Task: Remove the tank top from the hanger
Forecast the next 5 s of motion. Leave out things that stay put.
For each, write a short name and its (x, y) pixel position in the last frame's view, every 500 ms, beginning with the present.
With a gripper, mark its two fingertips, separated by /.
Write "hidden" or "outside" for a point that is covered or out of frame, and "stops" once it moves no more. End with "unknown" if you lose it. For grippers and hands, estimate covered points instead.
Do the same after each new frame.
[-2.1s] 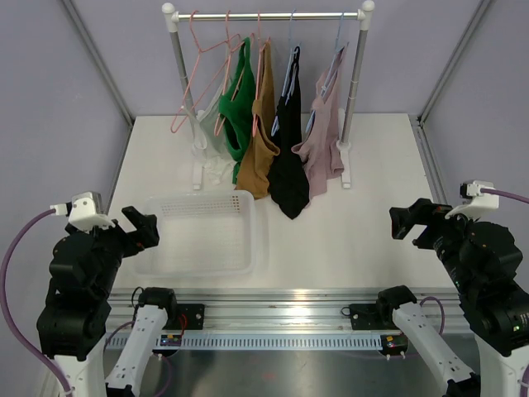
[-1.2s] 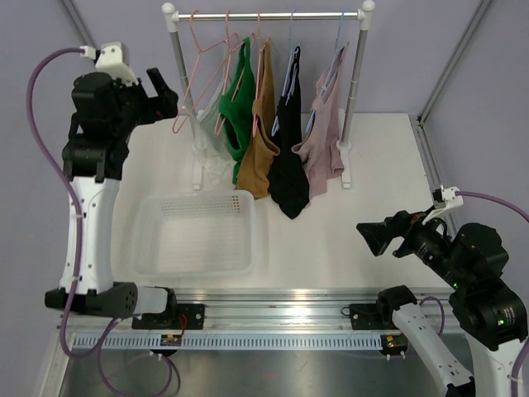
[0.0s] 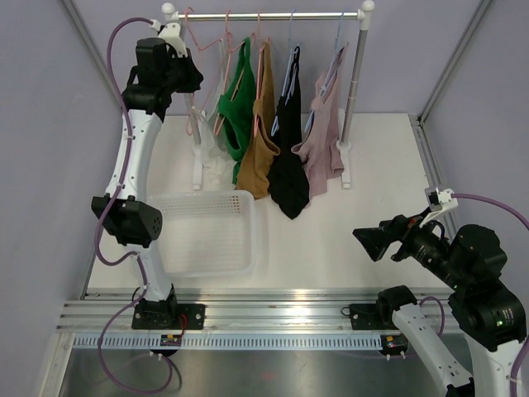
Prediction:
white tank top: (216, 134) (209, 127) (199, 140) (185, 139) (277, 197) (307, 247) stops
pink wire hanger: (206, 70) (182, 64) (170, 83) (161, 91) (274, 123) (308, 170) (309, 182) (305, 183) (297, 187) (284, 190) (303, 161)
robot's left gripper: (201, 76)/(201, 76) (177, 61)/(177, 61) (163, 86)/(163, 86) (152, 102)/(152, 102) (238, 136)/(238, 136) (301, 173)/(301, 173) (299, 187)/(299, 187) (295, 188)/(295, 188) (291, 187)/(291, 187) (270, 207)/(270, 207) (280, 182)/(280, 182)
robot's right gripper: (355, 229)/(380, 222) (357, 230)/(382, 222) (360, 231)/(385, 221) (366, 223)/(393, 214) (376, 222)/(404, 212) (385, 215)/(410, 210) (366, 189)/(381, 188) (355, 178)/(365, 178) (359, 174)/(359, 174) (372, 166)/(372, 166) (371, 172)/(371, 172)

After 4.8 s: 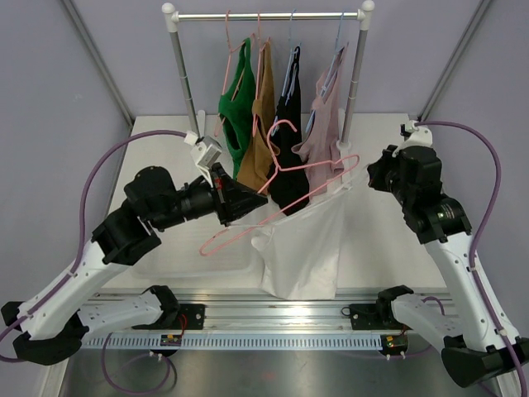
white tank top: (303, 244) (307, 248) (319, 255) (327, 261) (327, 262) (327, 262) (327, 262) (327, 262) (327, 262) (320, 253) (301, 244)
pink wire hanger: (279, 189) (323, 132) (260, 122) (200, 124) (191, 119) (204, 82) (207, 70) (209, 75) (212, 79) stops
robot's left gripper: (268, 198)/(268, 198) (304, 150)/(304, 150) (298, 120)/(298, 120) (196, 139)/(196, 139) (193, 128)/(193, 128) (205, 74)/(205, 74) (207, 73)/(207, 73) (179, 78)/(211, 74) (132, 151)/(166, 141) (142, 195)/(175, 188) (124, 200)/(157, 190)
robot's right gripper: (371, 168)/(371, 168) (376, 175)/(376, 175) (365, 189)/(365, 189) (334, 208)/(359, 214) (339, 207)/(366, 212) (339, 206)/(365, 209) (336, 209)/(361, 210) (318, 222)/(345, 224) (317, 256)/(346, 256) (322, 268)/(322, 268) (305, 219)/(305, 219)

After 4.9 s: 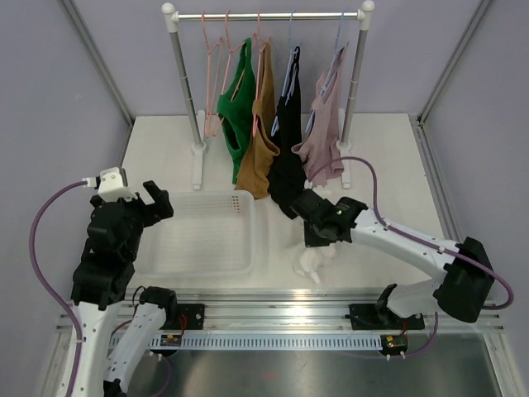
white tank top: (315, 246) (261, 239) (217, 237) (217, 246) stops
green tank top: (238, 112) (238, 112) (238, 112) (238, 112) (238, 112) (238, 112) (238, 112) (238, 110) (232, 114) (223, 144) (219, 184)
pink wire hanger: (231, 76) (231, 76) (231, 76) (231, 76) (231, 76) (231, 76) (232, 76) (233, 73) (226, 77) (213, 121) (213, 177)
robot's left gripper: (132, 200)/(165, 191) (112, 205)/(145, 190) (108, 206)/(140, 189) (143, 174)/(174, 165) (177, 90)/(210, 89) (216, 69)/(240, 72) (227, 77)/(238, 79) (232, 76)/(232, 76) (219, 69)/(219, 69) (213, 122)/(213, 122) (213, 182)/(213, 182)
robot's right gripper: (312, 243)/(312, 243) (267, 199)/(267, 199) (211, 229)/(230, 219) (248, 213)/(278, 198) (296, 216)/(328, 206) (310, 221)/(341, 212) (308, 225)/(338, 215) (304, 226)/(334, 216) (304, 227)/(333, 216) (299, 226)/(328, 214) (282, 210)/(310, 196)

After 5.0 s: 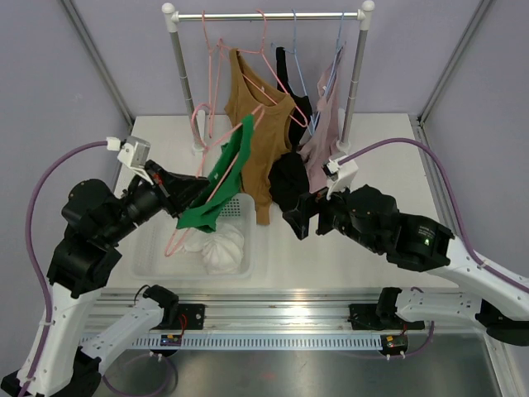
green tank top: (217, 184) (236, 189) (251, 188) (278, 183) (314, 199) (320, 225) (321, 236) (329, 248) (329, 255) stops
pink wire hanger: (212, 176) (238, 190) (260, 188) (286, 173) (303, 176) (300, 176) (308, 136) (290, 116) (229, 145) (224, 109) (224, 75)
robot's left gripper: (210, 179)/(210, 179) (251, 205)/(251, 205) (258, 202)/(258, 202) (283, 178)/(283, 178) (300, 192)/(300, 192) (285, 203)/(285, 203) (308, 160)/(308, 160) (288, 130)/(288, 130) (238, 147)/(238, 147) (230, 104)/(230, 104) (229, 64)/(229, 64)
robot's right gripper: (285, 213)/(312, 198) (283, 177)/(305, 170) (320, 166)/(320, 166) (361, 141)/(361, 141) (406, 126)/(406, 126) (388, 153)/(388, 153) (378, 179)/(378, 179) (350, 205)/(350, 205) (326, 226)/(352, 228) (325, 219)/(351, 221) (322, 214)/(347, 215)

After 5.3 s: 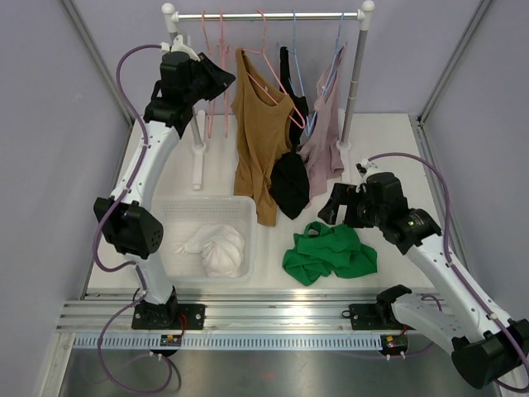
green tank top: (329, 255) (329, 255) (322, 257) (294, 226) (233, 217) (207, 237) stops
robot's left gripper: (230, 78)/(232, 76) (202, 84)/(224, 72) (152, 144)/(180, 143) (124, 208)/(156, 201) (109, 220)/(141, 207) (103, 223)/(132, 207) (152, 186)/(182, 179) (206, 109)/(237, 108) (255, 92)/(287, 88) (262, 80)/(284, 77) (260, 83)/(260, 83)
robot's right gripper: (320, 214)/(346, 216) (305, 239)/(333, 239) (308, 250)/(309, 250) (295, 213)/(298, 213) (224, 194)/(227, 193) (183, 205)/(211, 193) (274, 176)/(309, 167) (323, 221)/(356, 216) (338, 228)/(368, 225) (333, 235)/(361, 230) (331, 234)/(360, 228)

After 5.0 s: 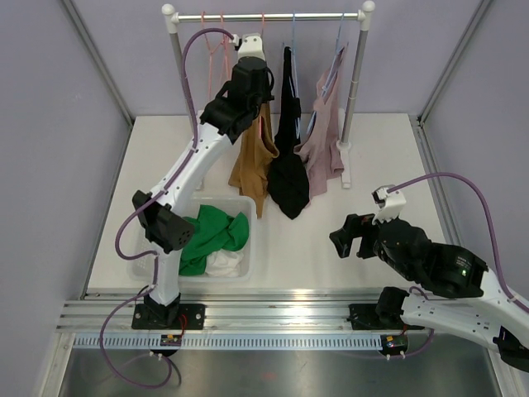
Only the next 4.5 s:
brown tank top: (255, 142) (251, 132) (257, 157) (262, 183) (274, 214) (275, 217) (279, 217) (289, 216) (299, 219) (299, 232)
pink wire hanger: (262, 77) (251, 70) (259, 115) (265, 172) (285, 225) (285, 229) (289, 231) (303, 230) (326, 193) (321, 129)
robot's left gripper: (261, 83)/(261, 83) (250, 70)/(250, 70) (256, 118)/(256, 118) (264, 179)/(264, 179) (284, 233)/(284, 233) (282, 237)/(282, 237) (281, 237)/(281, 237) (292, 250)/(292, 250) (308, 230)/(308, 230) (311, 156)/(311, 156)
robot's right gripper: (331, 234)/(360, 229) (330, 232)/(359, 226) (333, 229)/(362, 222) (329, 225)/(357, 219) (310, 208)/(335, 204) (315, 205)/(329, 204) (332, 200)/(332, 200) (361, 188)/(361, 188) (360, 195)/(360, 195) (352, 205)/(352, 205)

